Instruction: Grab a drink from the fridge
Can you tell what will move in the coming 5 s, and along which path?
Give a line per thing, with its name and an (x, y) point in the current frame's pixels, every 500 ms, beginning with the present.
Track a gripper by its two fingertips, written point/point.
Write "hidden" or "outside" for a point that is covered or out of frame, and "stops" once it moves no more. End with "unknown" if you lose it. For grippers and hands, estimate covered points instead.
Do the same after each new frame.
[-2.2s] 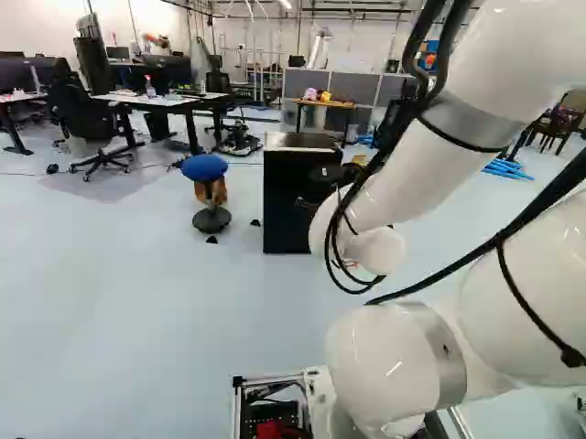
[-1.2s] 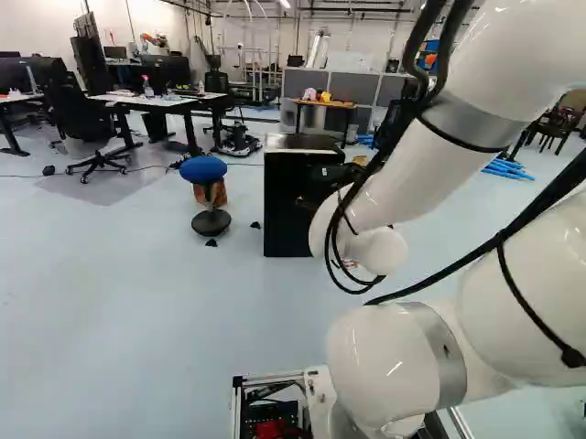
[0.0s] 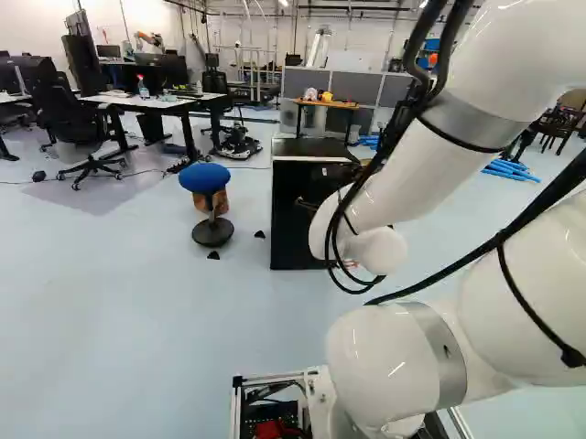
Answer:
black mini fridge door: (311, 215) (318, 220) (321, 226) (323, 232) (326, 238) (332, 243) stops
robot's right gripper: (300, 198)/(340, 198) (300, 198)/(340, 198) (300, 198)/(340, 198) (300, 198)/(340, 198) (300, 198)/(340, 198) (300, 198)/(340, 198) (300, 198)/(340, 198) (298, 197)/(338, 198) (297, 193)/(336, 196) (294, 186)/(332, 193) (289, 187)/(326, 195)

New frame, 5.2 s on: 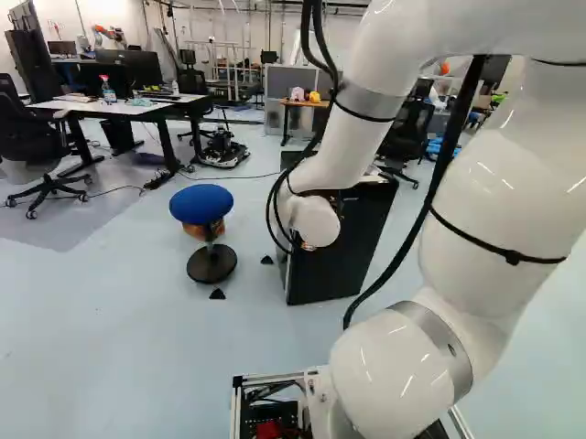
robot's right gripper: (292, 189)/(328, 198) (297, 195)/(333, 206) (295, 201)/(329, 210) (291, 202)/(324, 210) (289, 195)/(321, 204) (290, 192)/(322, 201) (291, 191)/(323, 202) (293, 190)/(324, 202) stops

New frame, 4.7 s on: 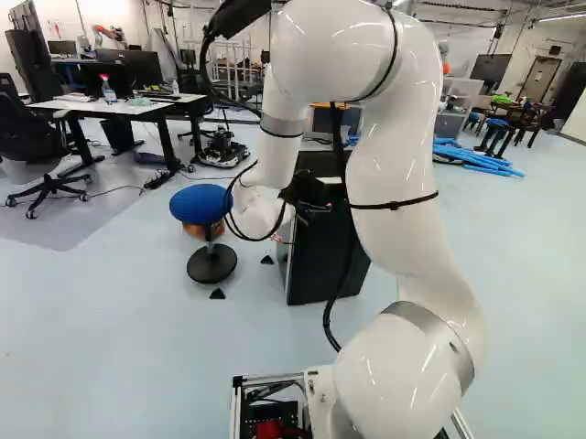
black mini fridge door: (334, 244) (334, 244) (334, 244) (334, 244) (334, 244) (334, 244) (335, 246) (337, 250) (339, 253) (340, 255) (343, 259)
robot's right gripper: (299, 188)/(328, 205) (292, 188)/(321, 204) (290, 187)/(319, 204) (294, 188)/(322, 205) (297, 188)/(324, 206) (298, 187)/(325, 206) (302, 189)/(328, 208) (303, 193)/(331, 212) (306, 198)/(334, 218) (308, 203)/(337, 225) (313, 207)/(344, 228)

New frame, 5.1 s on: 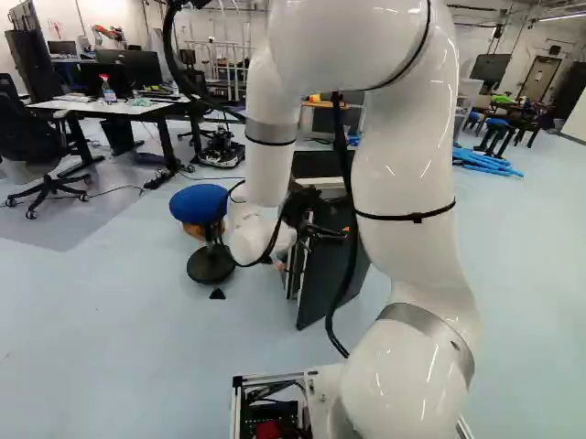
black mini fridge door: (343, 260) (349, 264) (355, 268) (361, 273) (371, 276) (381, 279) (390, 281) (398, 283) (407, 283) (414, 282) (421, 279)
robot's right gripper: (314, 207)/(346, 229) (322, 208)/(356, 231) (335, 216)/(370, 240) (352, 225)/(389, 254) (373, 237)/(410, 270) (394, 243)/(423, 284) (410, 242)/(430, 285) (423, 240)/(435, 282) (433, 239)/(438, 279) (443, 237)/(442, 275) (451, 235)/(446, 271)

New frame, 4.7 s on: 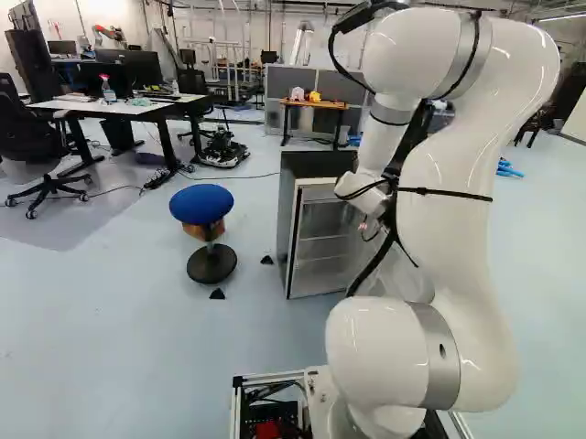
black mini fridge door: (418, 281) (424, 278) (427, 275) (430, 273) stops
robot's right gripper: (447, 236)/(445, 273) (452, 234)/(446, 270) (455, 233)/(447, 266) (466, 230)/(454, 263) (476, 226)/(464, 259) (480, 221)/(470, 255) (474, 214)/(477, 250) (457, 206)/(474, 241) (434, 201)/(461, 233) (416, 201)/(449, 230) (396, 208)/(432, 231)

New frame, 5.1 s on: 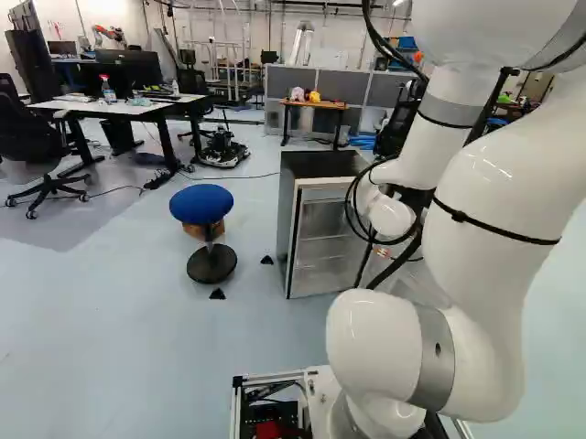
robot's right gripper: (392, 209)/(429, 231) (375, 213)/(413, 230) (373, 214)/(411, 231) (379, 217)/(418, 236) (384, 219)/(423, 240) (383, 216)/(421, 237) (386, 215)/(423, 235) (390, 213)/(427, 235) (392, 215)/(424, 233) (394, 216)/(422, 232) (396, 217)/(420, 231)

